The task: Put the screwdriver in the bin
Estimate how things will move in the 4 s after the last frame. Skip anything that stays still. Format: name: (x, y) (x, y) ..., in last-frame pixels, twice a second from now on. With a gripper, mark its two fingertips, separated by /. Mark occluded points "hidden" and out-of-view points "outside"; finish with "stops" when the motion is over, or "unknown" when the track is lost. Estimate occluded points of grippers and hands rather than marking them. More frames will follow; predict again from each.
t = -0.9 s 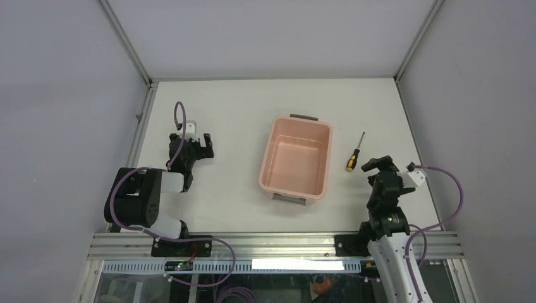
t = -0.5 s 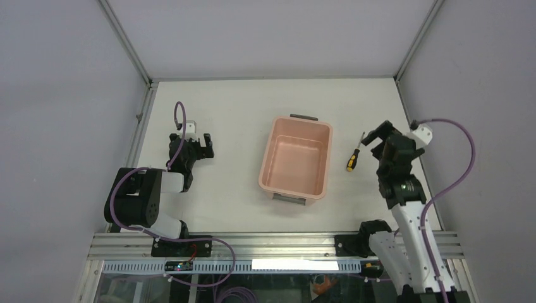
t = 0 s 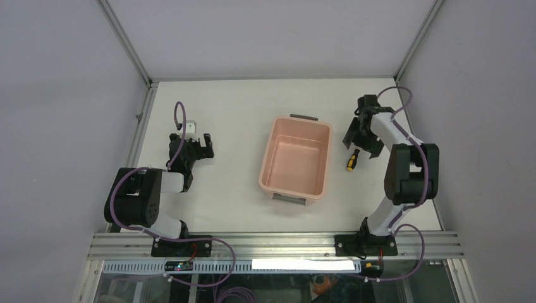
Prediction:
black and yellow screwdriver: (355, 154) (354, 152) (347, 117) (303, 149) (294, 170) (298, 172) stops
right gripper: (346, 147)/(371, 158) (351, 156)/(356, 157) (342, 122)/(349, 124) (301, 154)/(308, 153) (291, 176)/(299, 174) (284, 174)/(308, 172) (300, 149)/(329, 151) (349, 148)/(365, 157) (348, 162)/(363, 171)

